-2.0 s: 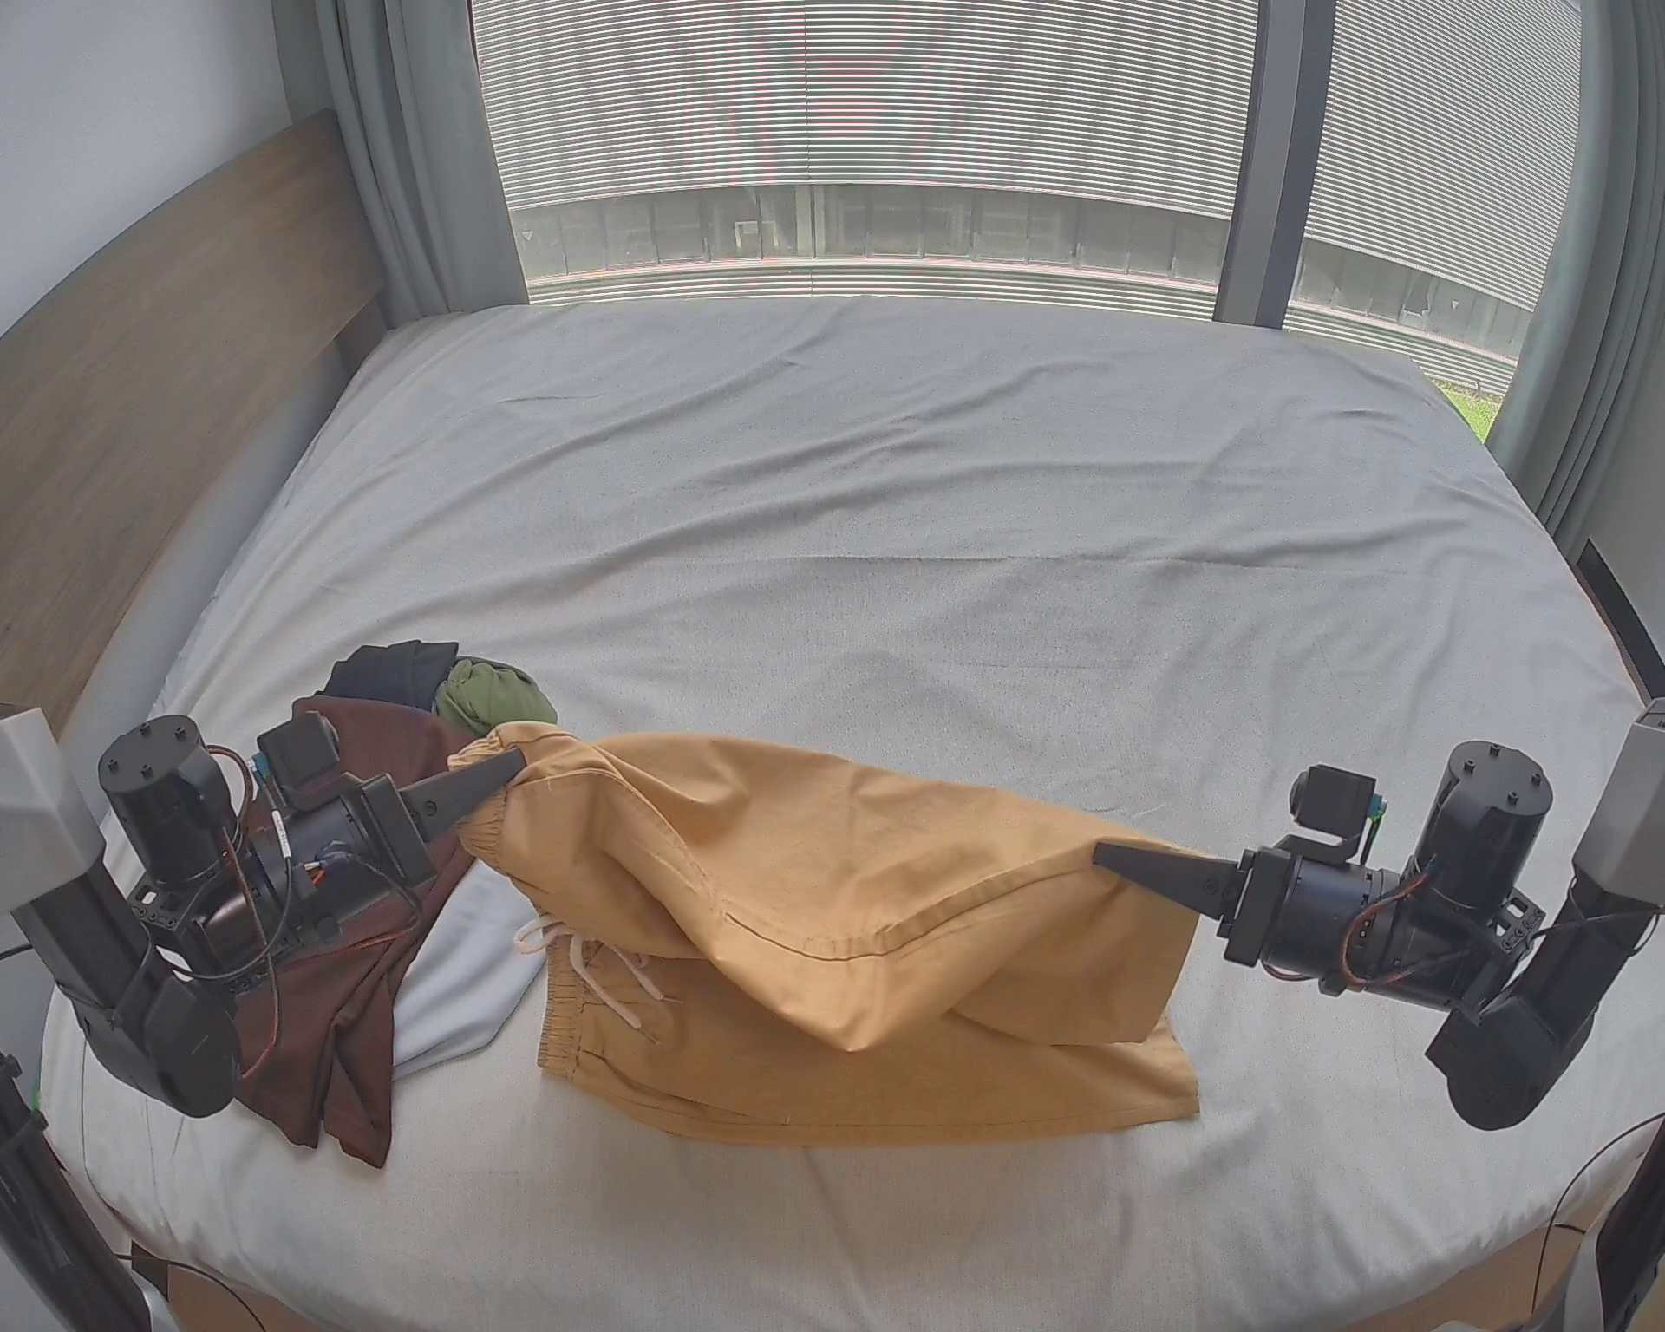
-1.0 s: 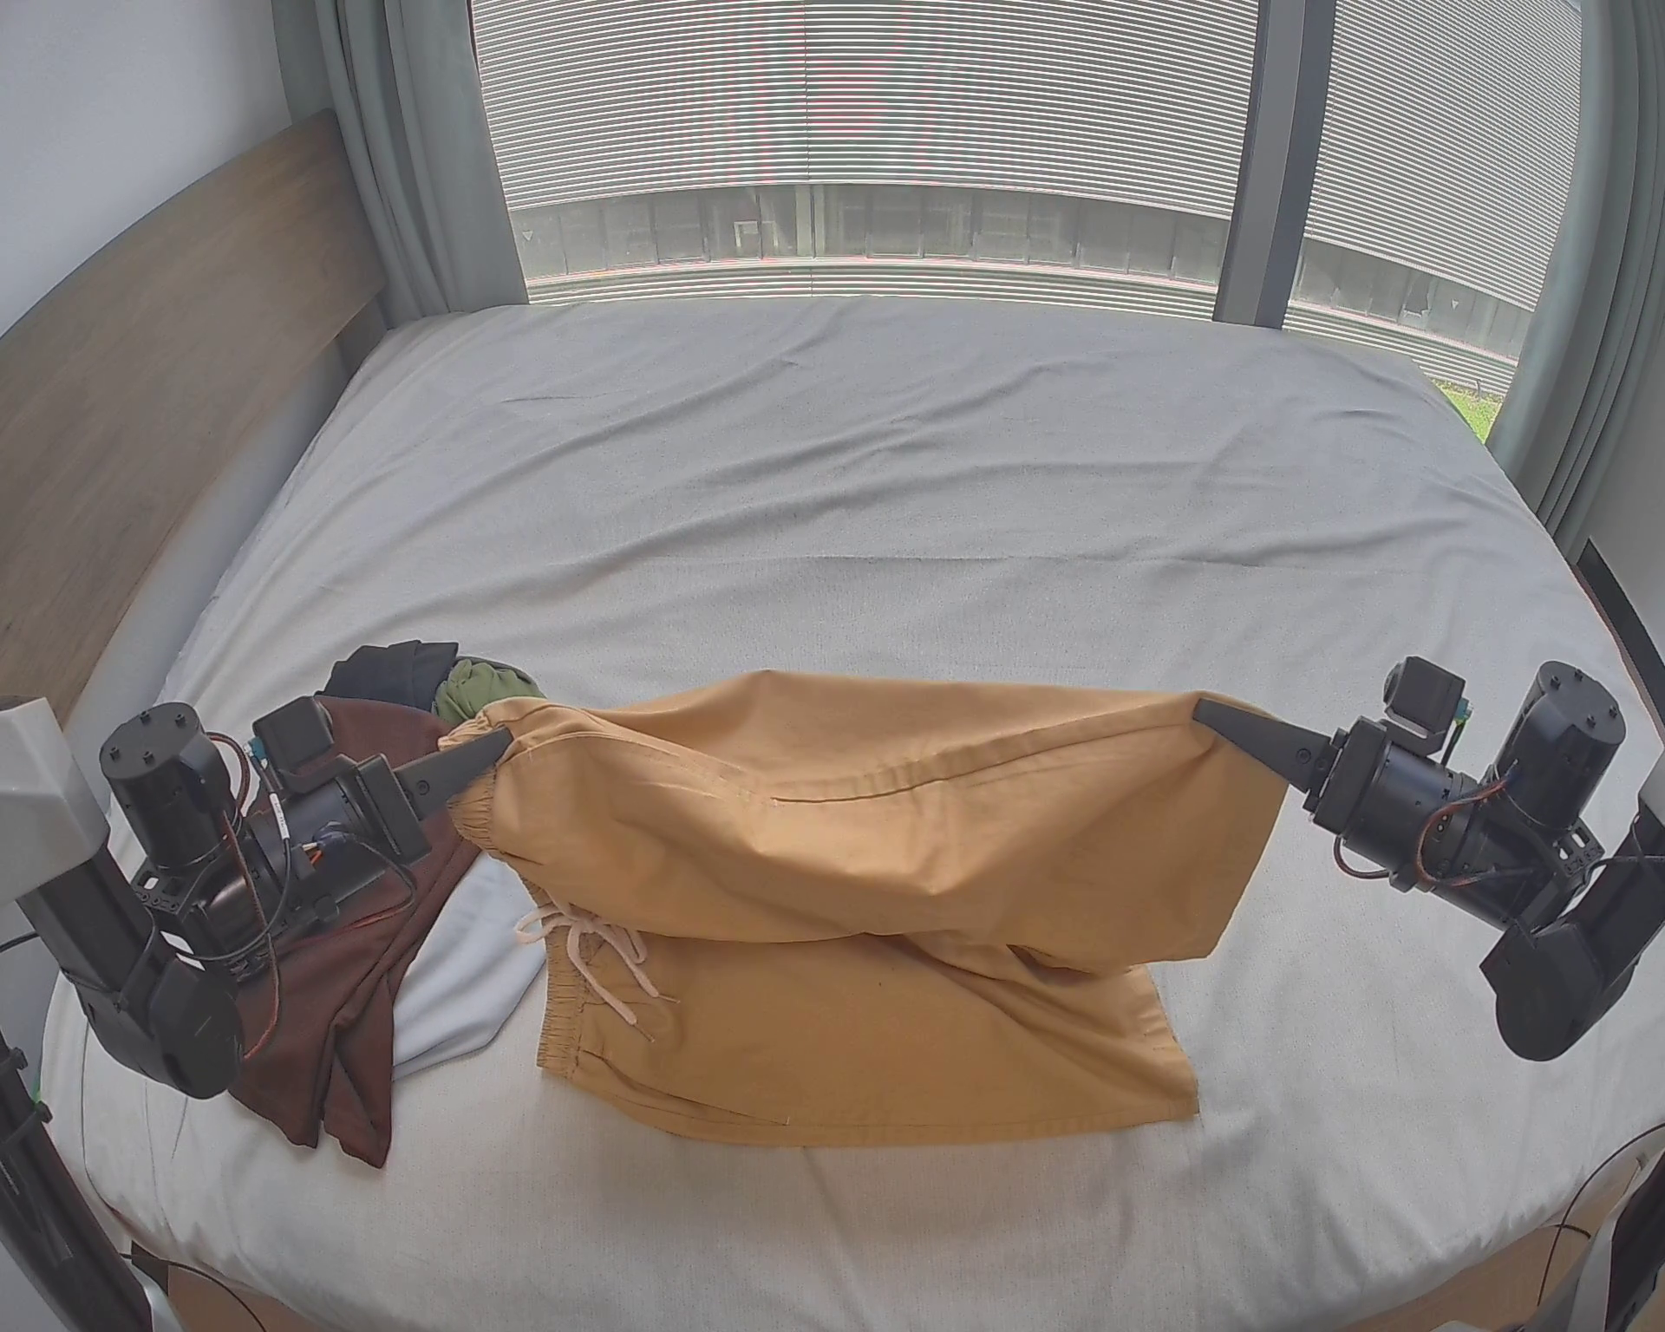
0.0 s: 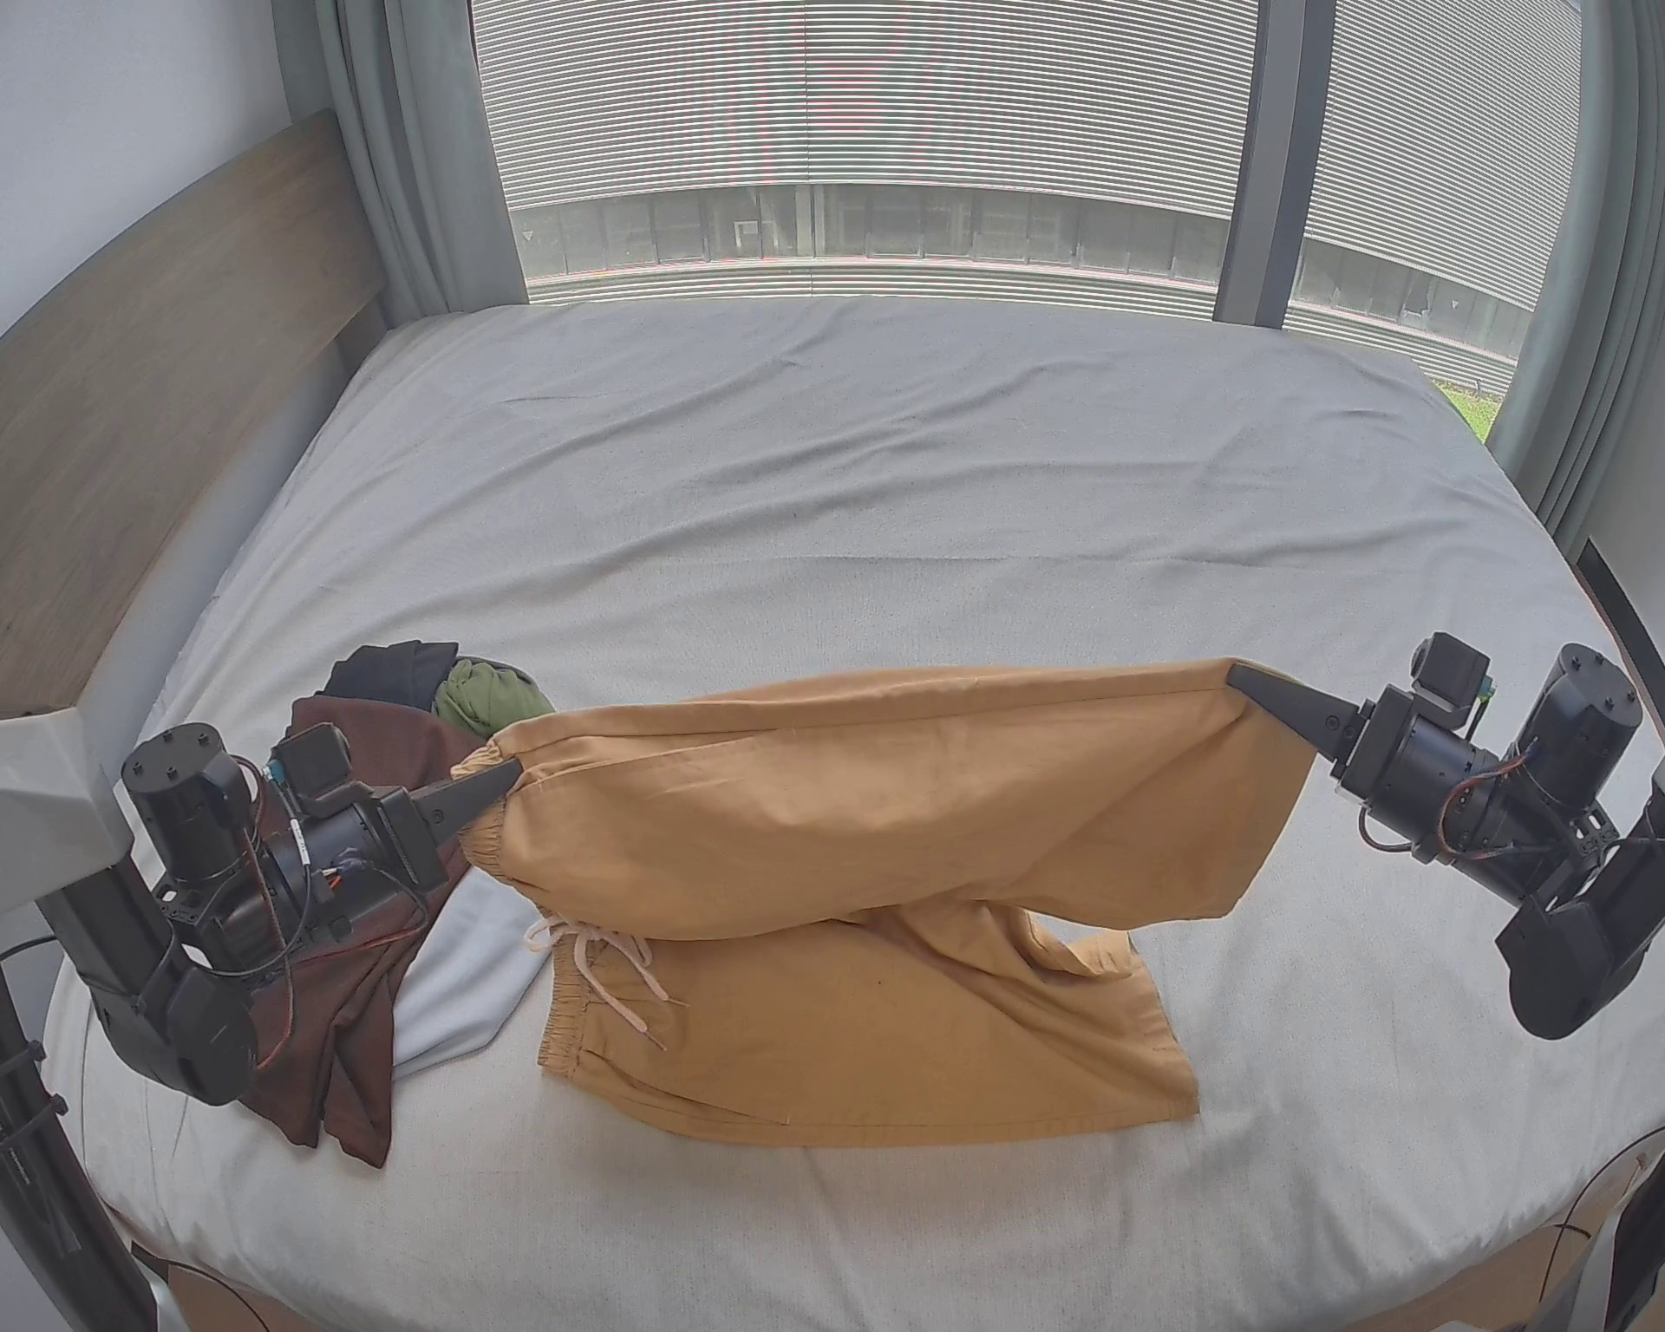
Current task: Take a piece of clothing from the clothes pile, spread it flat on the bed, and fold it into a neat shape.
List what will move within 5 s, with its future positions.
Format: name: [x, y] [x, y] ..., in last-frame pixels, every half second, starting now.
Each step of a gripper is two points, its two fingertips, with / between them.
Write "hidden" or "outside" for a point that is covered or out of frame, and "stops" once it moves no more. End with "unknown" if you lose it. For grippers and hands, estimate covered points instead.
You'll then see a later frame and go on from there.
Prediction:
robot's left gripper: [509, 765]/[512, 765] [499, 754]/[503, 754] [493, 694]/[497, 694] [518, 688]/[523, 687] [540, 666]/[544, 664] [549, 648]/[553, 646] [551, 649]/[555, 647] [551, 657]/[555, 655] [514, 664]/[580, 627] [518, 720]/[586, 677] [478, 783]/[550, 737]
robot's right gripper: [1239, 667]/[1240, 668] [1248, 664]/[1249, 665] [1225, 647]/[1226, 648] [1190, 626]/[1192, 628] [1155, 623]/[1157, 624] [1139, 598]/[1141, 599] [1128, 582]/[1129, 584] [1117, 582]/[1119, 584] [1095, 547]/[1133, 576] [1097, 620]/[1142, 641] [1116, 758]/[1173, 754]

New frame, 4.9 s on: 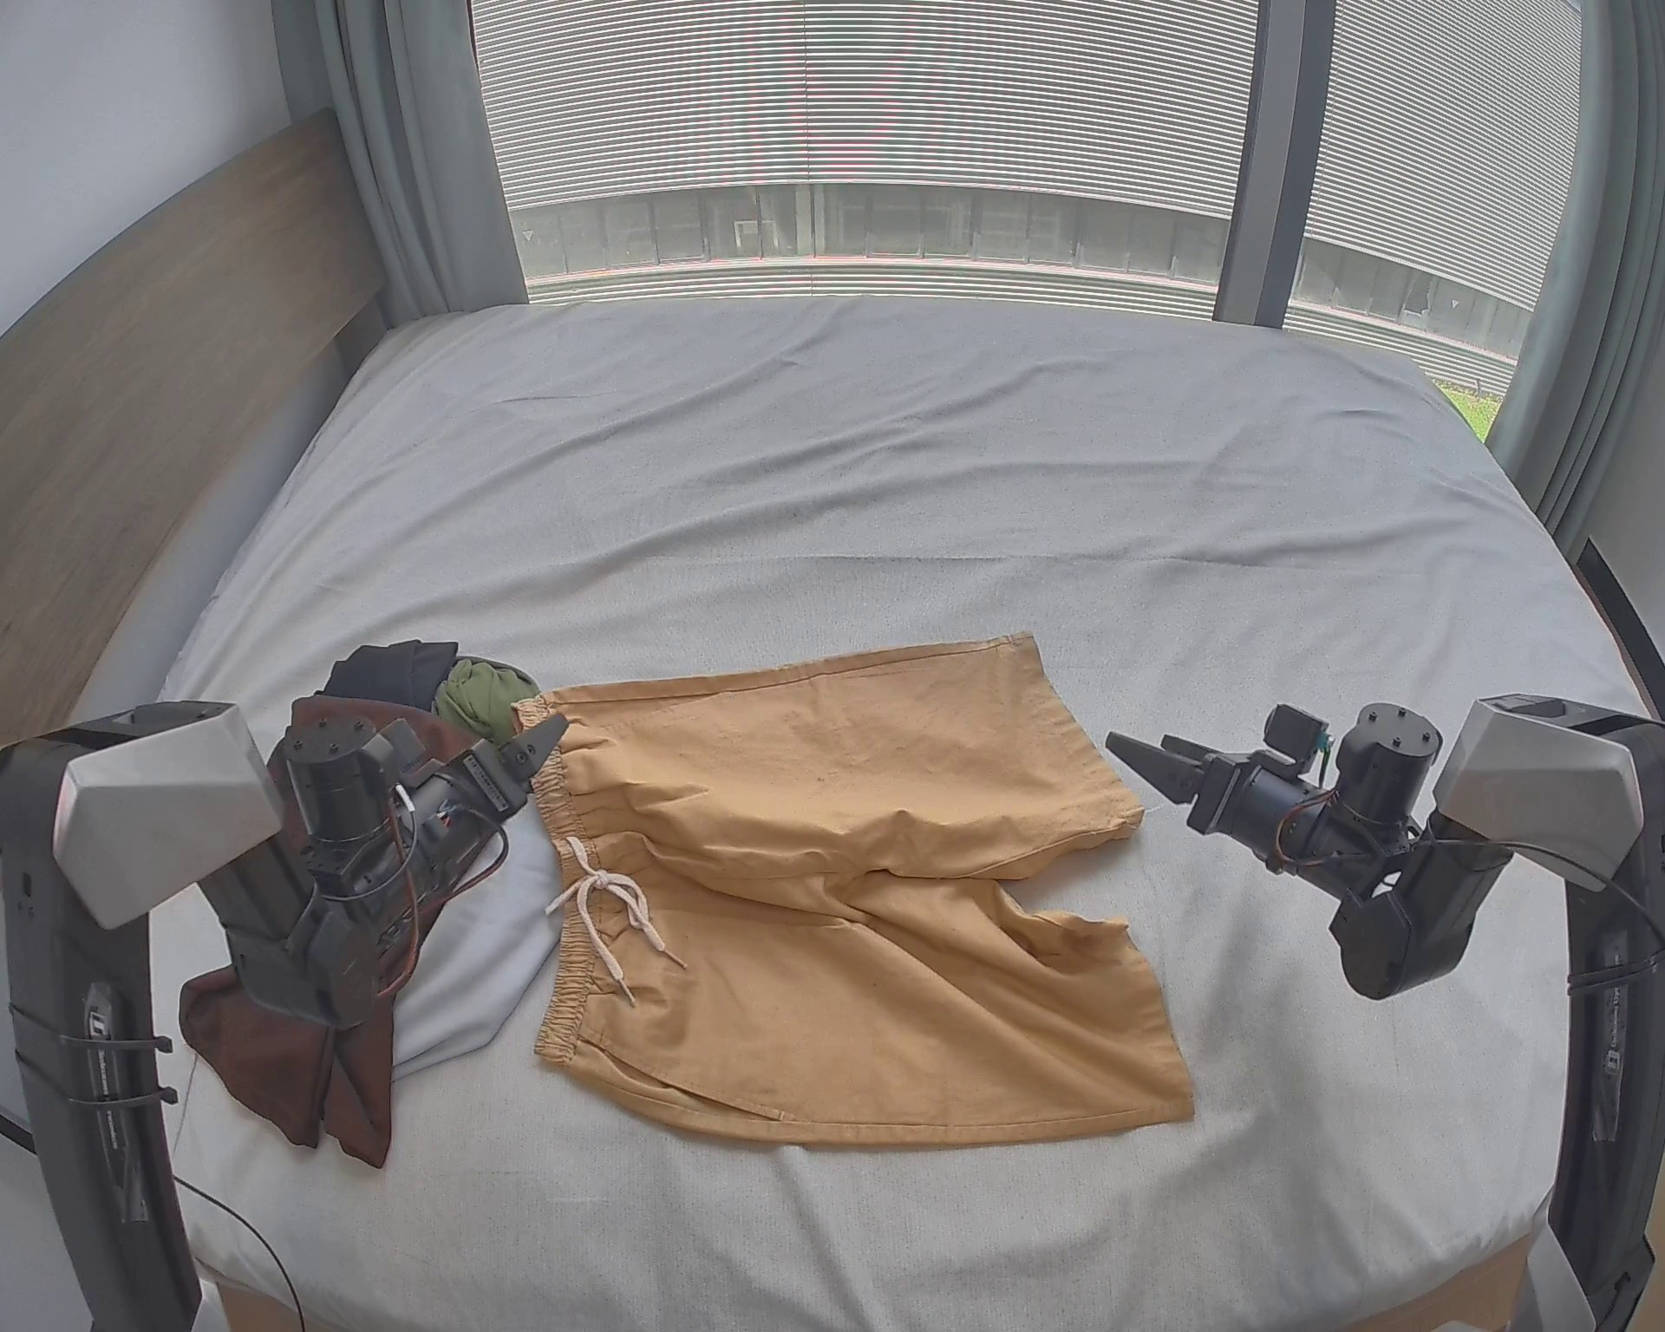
robot's left gripper: [488, 766]/[559, 719] [466, 822]/[543, 795] [473, 826]/[551, 801] [474, 815]/[551, 788] [475, 813]/[551, 785] [476, 820]/[552, 792] [475, 826]/[552, 799] [490, 893]/[565, 878] [496, 993]/[570, 971] [520, 1040]/[595, 1018] [536, 1049]/[613, 1026]
robot's right gripper: [1114, 735]/[1168, 737] [1115, 860]/[1175, 830] [1100, 935]/[1154, 891] [1084, 930]/[1131, 891] [1111, 883]/[1114, 880] [1128, 841]/[1131, 839] [1129, 845]/[1138, 841] [1159, 815]/[1227, 795] [1153, 810]/[1223, 786] [1152, 817]/[1221, 793] [1148, 823]/[1217, 799]

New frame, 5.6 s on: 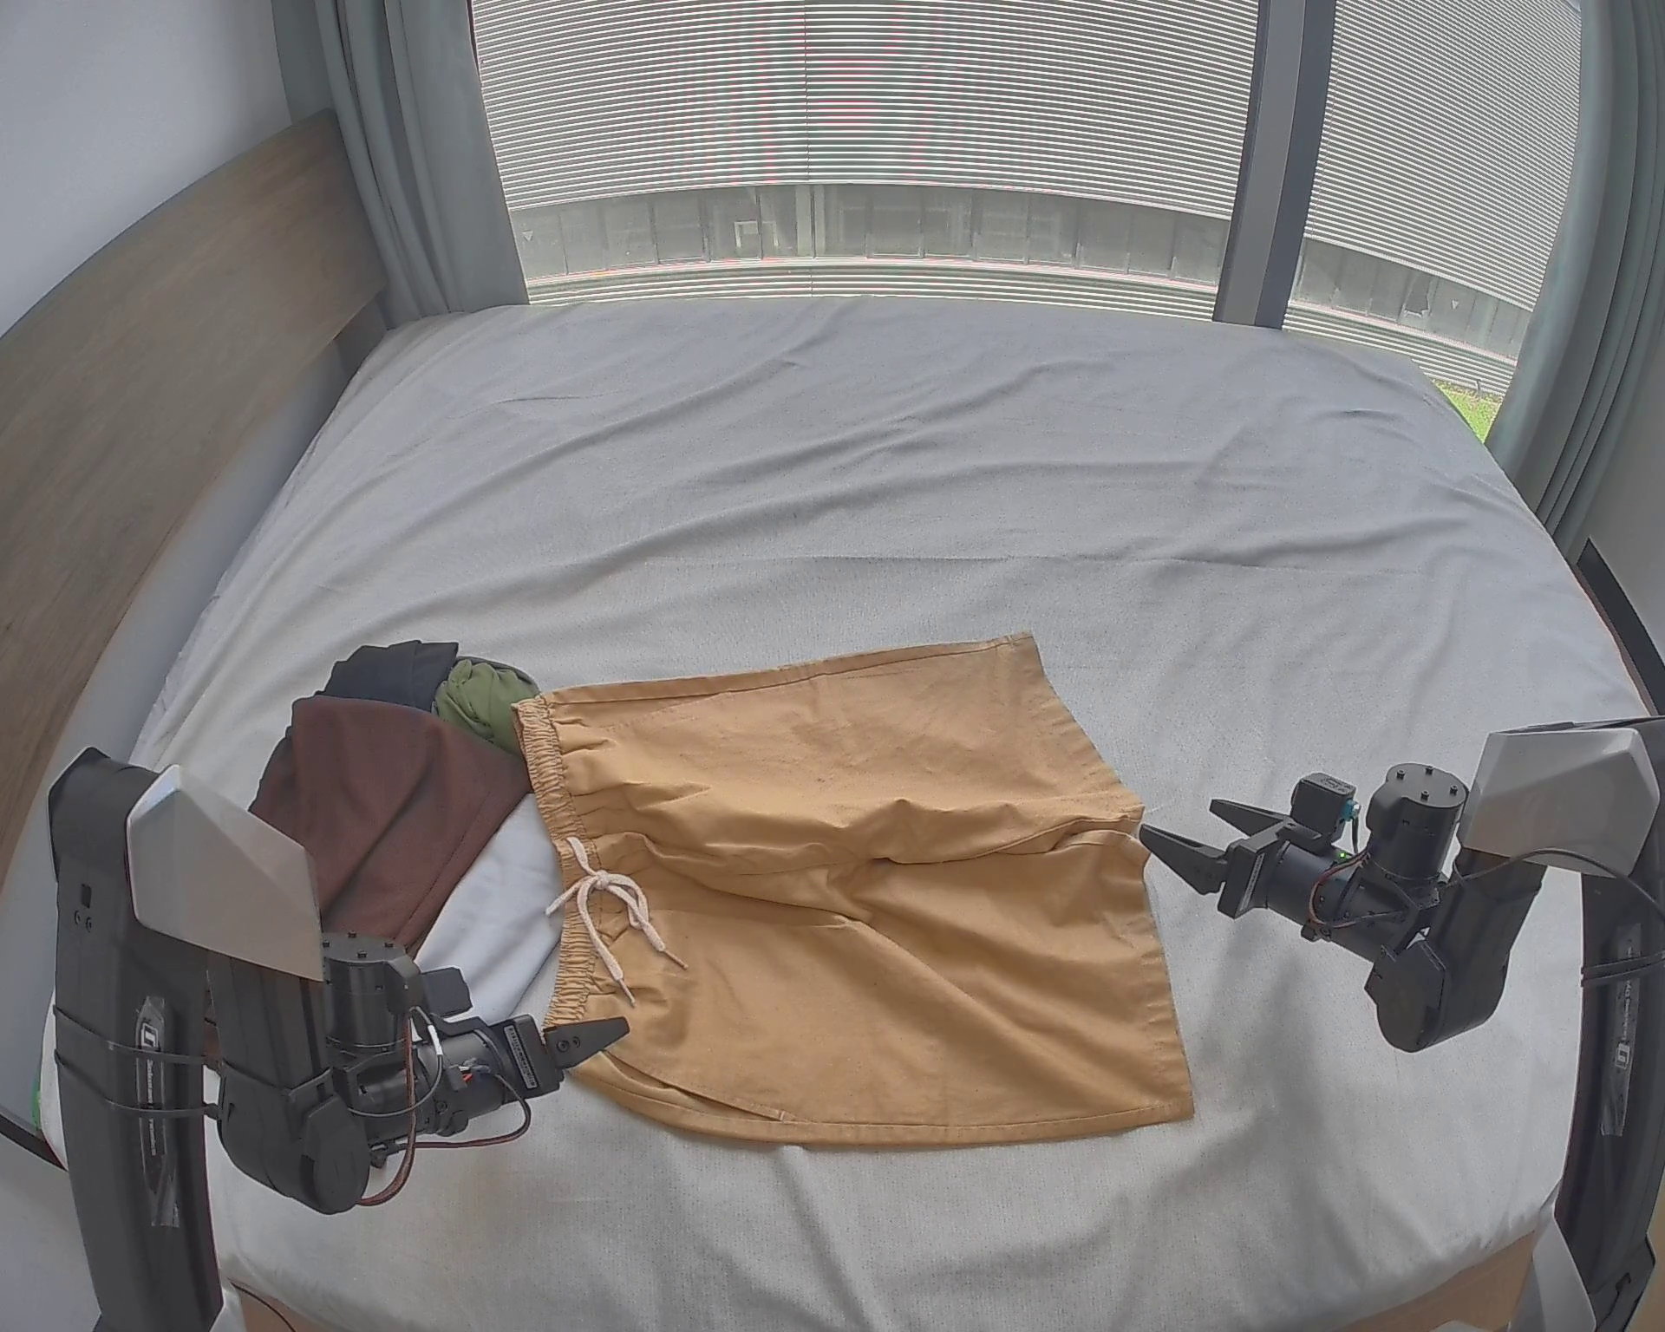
tan drawstring shorts: [851, 892] [851, 892] [851, 892] [851, 892] [851, 892] [851, 892] [851, 892] [851, 892] [851, 892] [852, 908] [853, 927]
robot's left gripper: [546, 1046]/[623, 1024] [580, 1036]/[586, 1034] [580, 1037]/[586, 1036] [580, 1039]/[586, 1037] [581, 1039]/[587, 1038] [581, 1041]/[587, 1039] [581, 1040]/[587, 1039] [581, 1041]/[586, 1039] [581, 1041]/[587, 1039] [581, 1043]/[587, 1041] [567, 1114]/[573, 1113]
robot's right gripper: [1147, 826]/[1216, 802] [1146, 830]/[1215, 806] [1138, 947]/[1202, 920] [1138, 1073]/[1203, 1057] [1122, 1112]/[1189, 1091] [1124, 1112]/[1181, 1094] [1151, 1103]/[1155, 1102] [1146, 1108]/[1157, 1105] [1116, 1098]/[1175, 1085] [1144, 1091]/[1148, 1090] [1166, 1117]/[1170, 1116]

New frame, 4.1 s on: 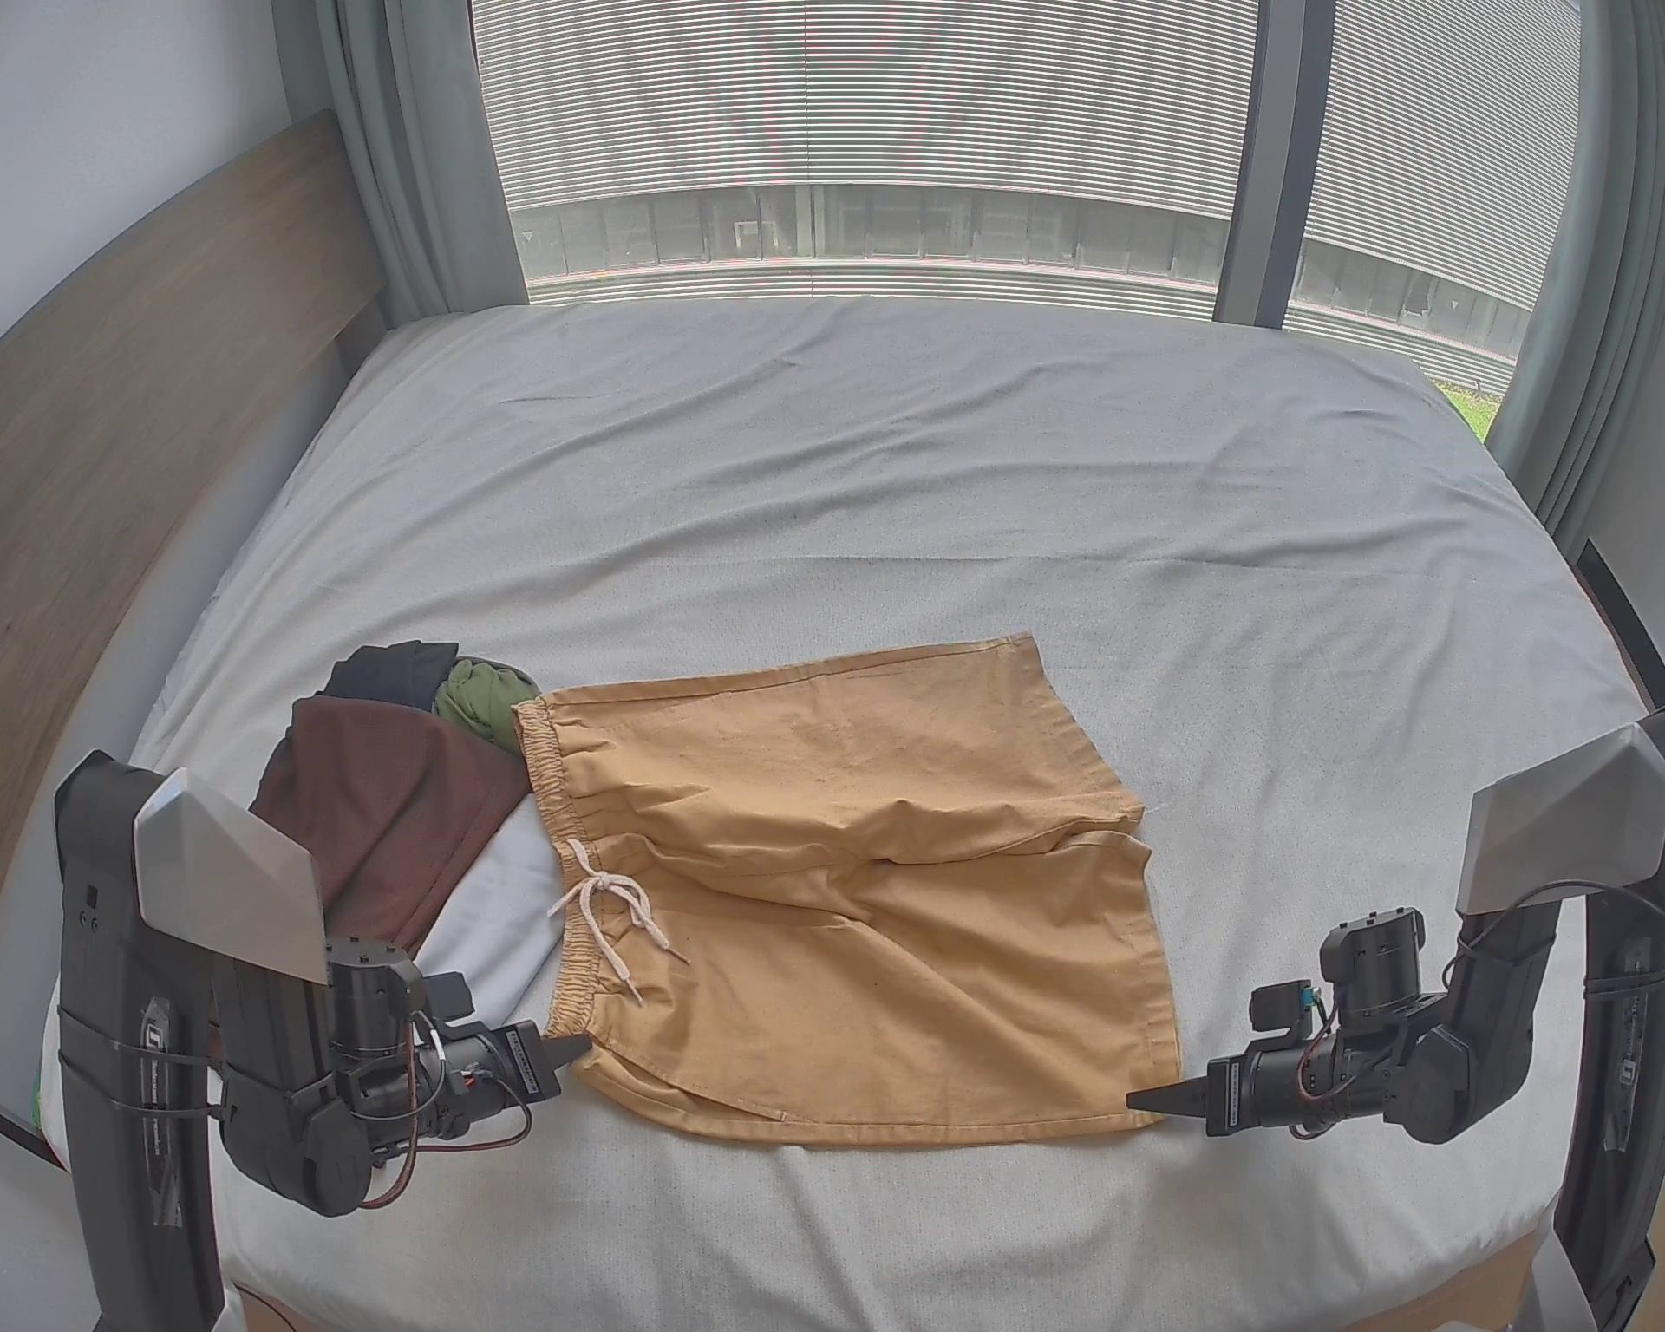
tan drawstring shorts: [851, 892] [852, 912] [853, 931] [856, 945] [856, 947] [860, 908] [864, 869] [865, 842] [862, 830] [857, 817] [851, 803]
robot's left gripper: [581, 1042]/[587, 1040] [580, 1045]/[587, 1043] [557, 1132]/[564, 1132] [541, 1147]/[547, 1147] [544, 1126]/[550, 1127] [535, 1000]/[541, 999] [529, 933]/[534, 930] [525, 899]/[530, 896] [519, 873]/[524, 869] [514, 852]/[519, 848] [499, 800]/[503, 795]
robot's right gripper: [1129, 1095]/[1163, 1088] [1145, 1093]/[1149, 1092] [1172, 1124]/[1176, 1123] [1204, 1173]/[1208, 1171] [1203, 1119]/[1207, 1118] [1188, 984]/[1192, 983] [1170, 856]/[1173, 857] [1153, 755]/[1157, 756] [1145, 702]/[1148, 703] [1132, 659]/[1135, 660] [1105, 605]/[1109, 606]

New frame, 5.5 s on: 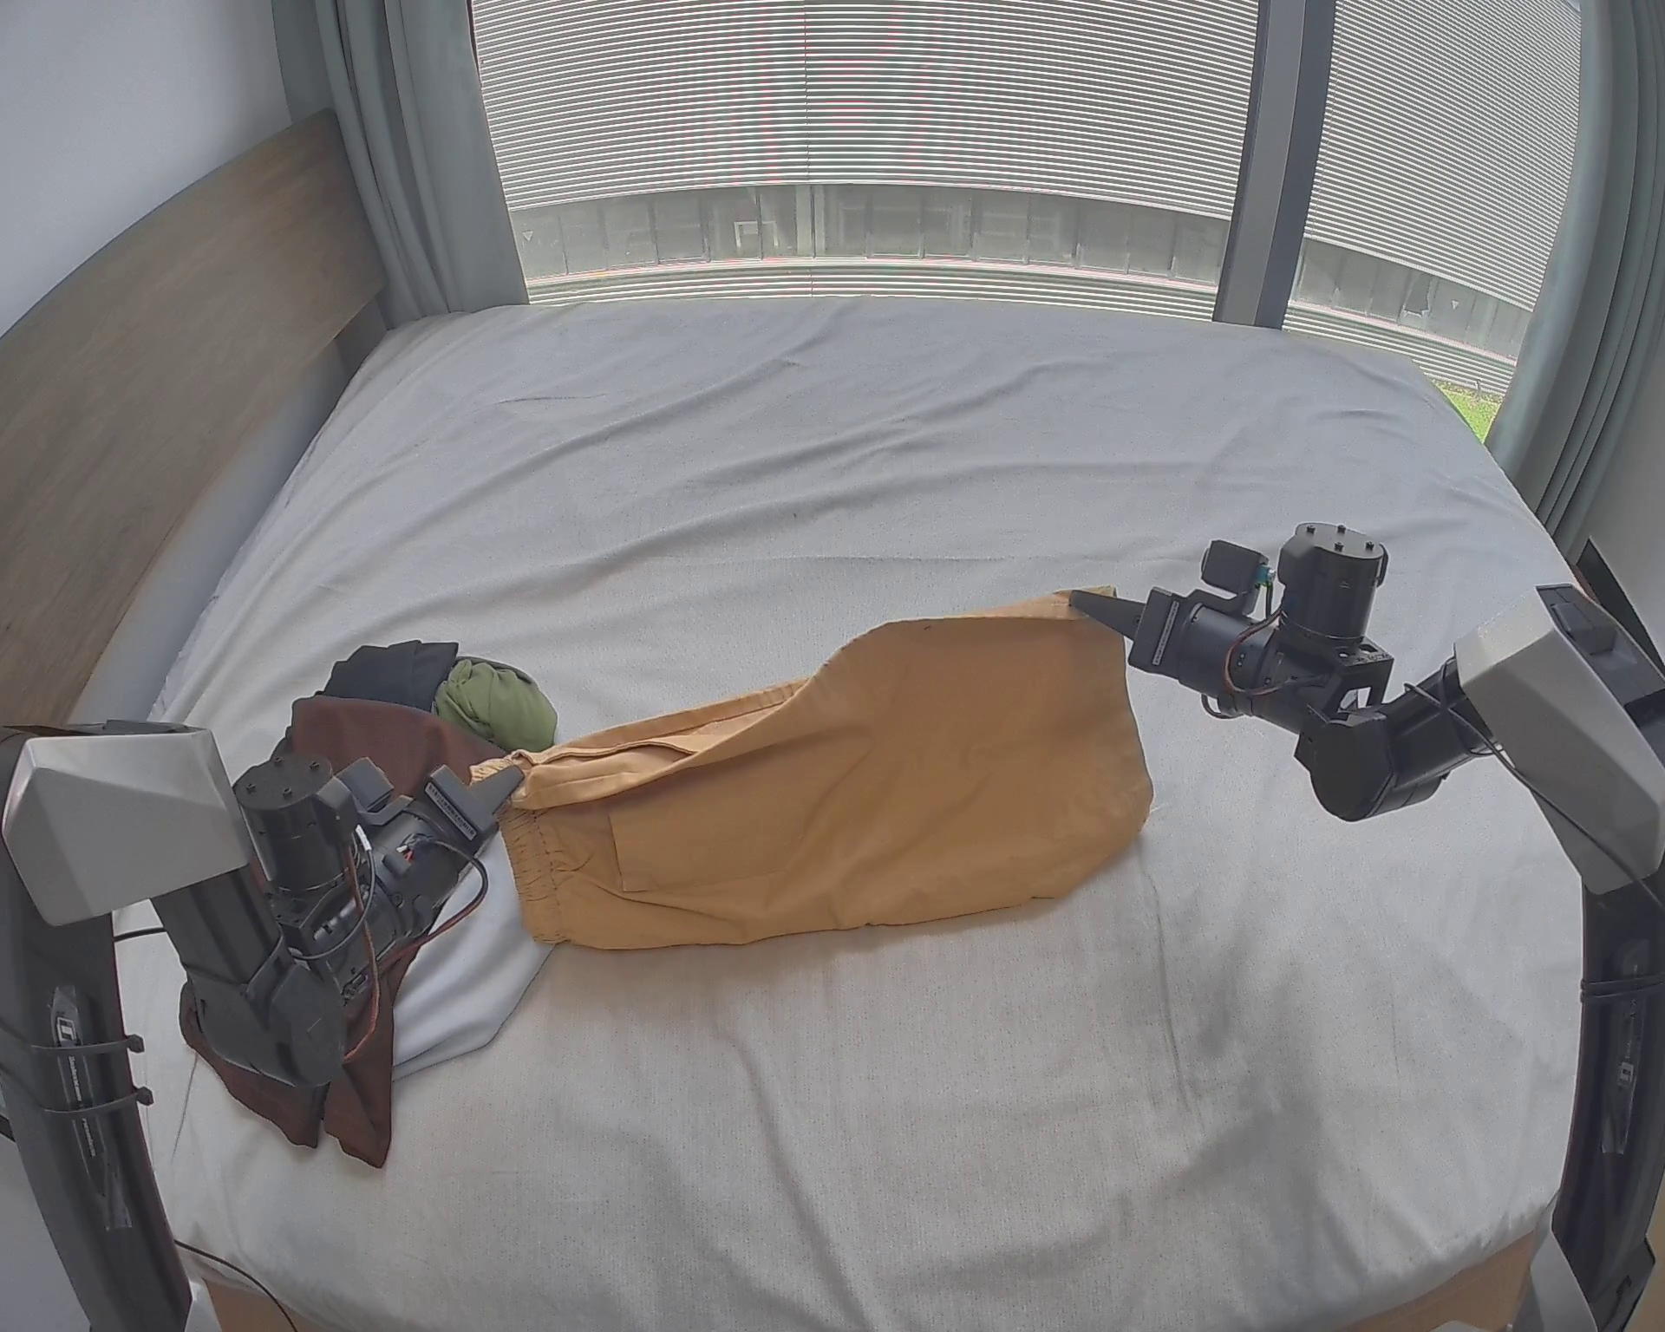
robot's left gripper: [509, 777]/[514, 772] [509, 766]/[513, 761] [492, 784]/[523, 742] [469, 775]/[518, 704] [473, 776]/[526, 716] [493, 834]/[556, 787] [498, 846]/[561, 800] stops
robot's right gripper: [1077, 596]/[1080, 597] [1053, 598]/[1057, 599] [1023, 580]/[1076, 592] [1026, 627]/[1096, 644] [1054, 751]/[1125, 765] [1033, 853]/[1105, 864] [1008, 880]/[1081, 894] [976, 888]/[1051, 899] [916, 849]/[994, 871] [914, 837]/[985, 857] [964, 879]/[971, 881]

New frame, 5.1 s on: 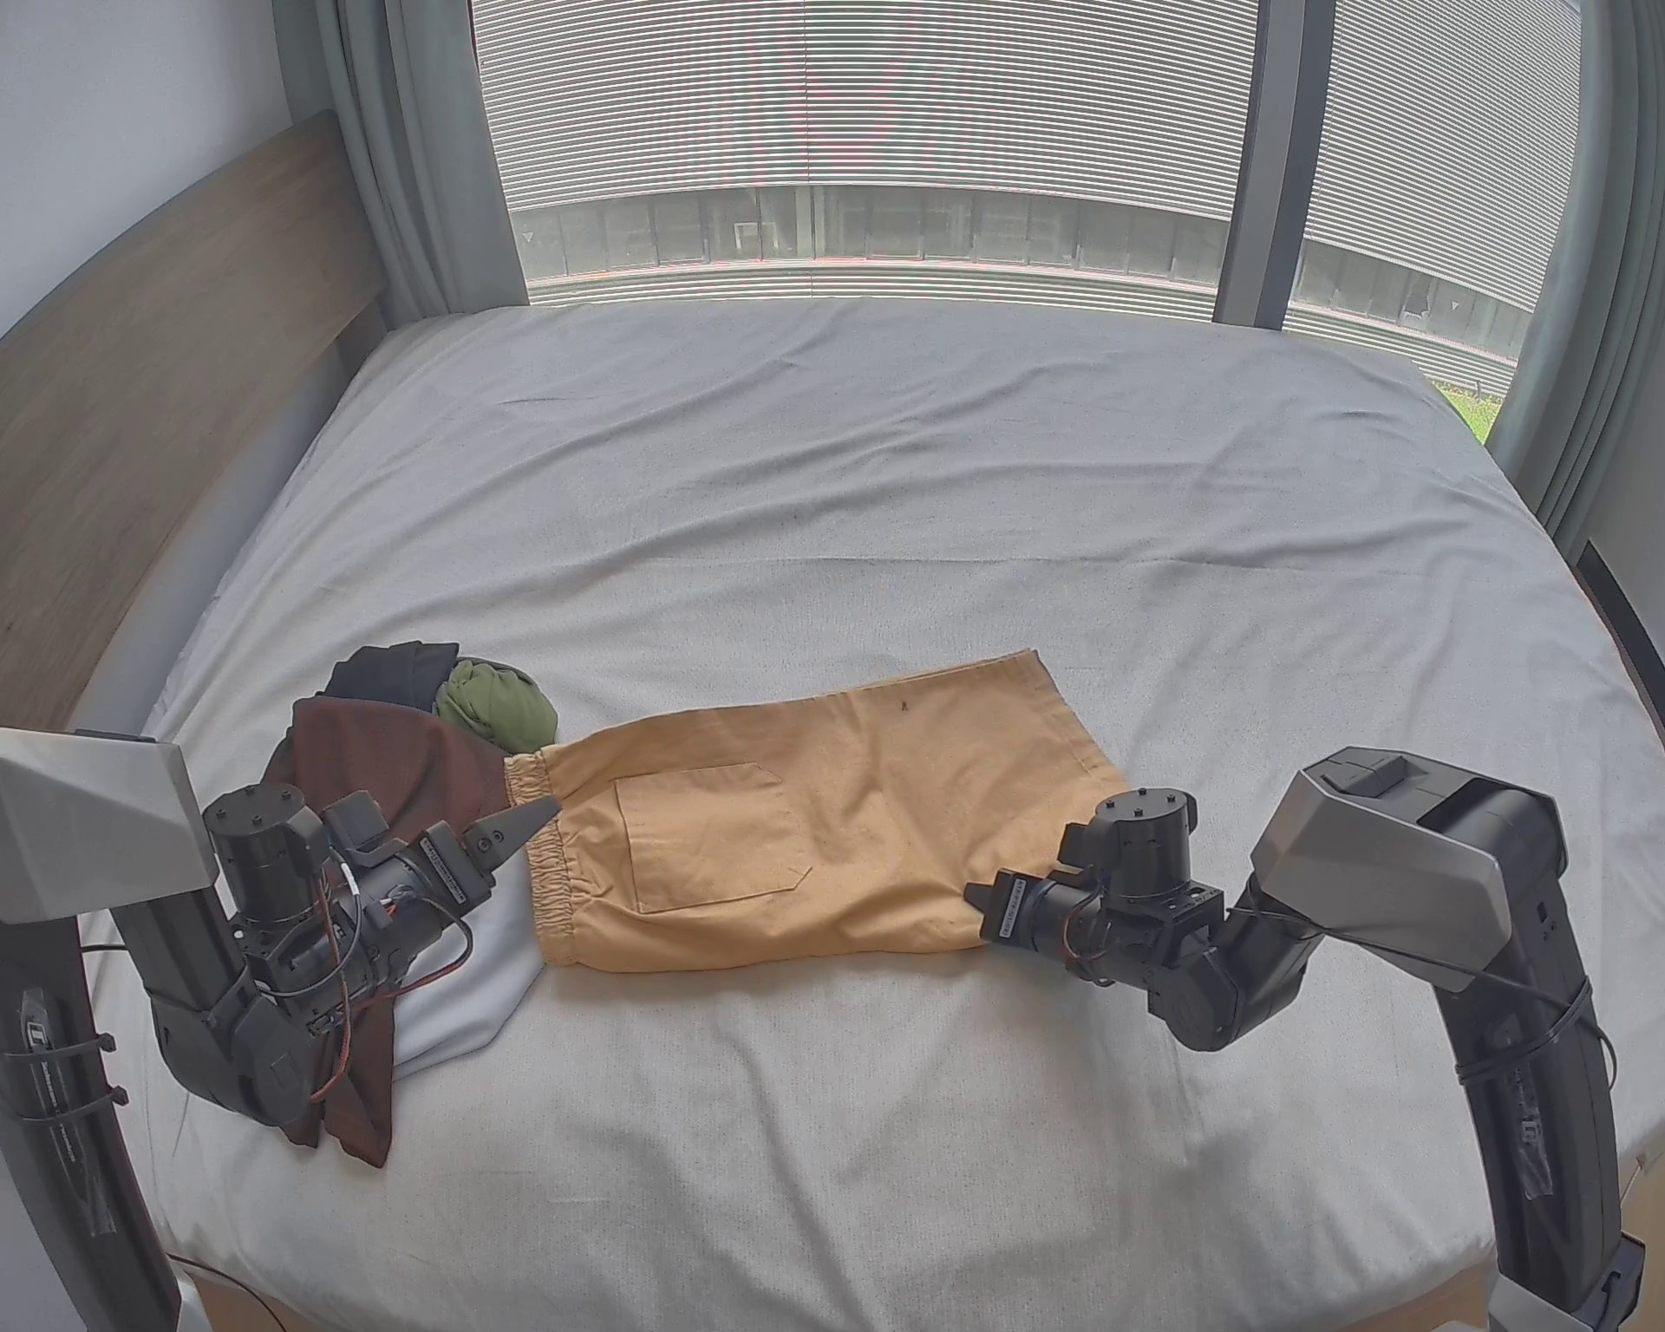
tan drawstring shorts: [840, 822] [892, 898] [927, 952] [937, 969] stops
robot's left gripper: [492, 850]/[553, 803] [490, 852]/[551, 805] [493, 858]/[554, 811] [499, 870]/[561, 824] [524, 903]/[586, 860] [550, 951]/[616, 910] [570, 980]/[640, 941] [605, 1016]/[675, 977] [642, 1019]/[712, 977] [661, 1004]/[726, 955] [668, 1000]/[728, 954]
robot's right gripper: [972, 887]/[980, 889] [1033, 968]/[1041, 968] [1086, 1037]/[1094, 1036] [1086, 1051]/[1108, 1048] [998, 1187]/[1092, 1155] [922, 1157]/[1013, 1108] [947, 1081]/[1031, 1044] stops

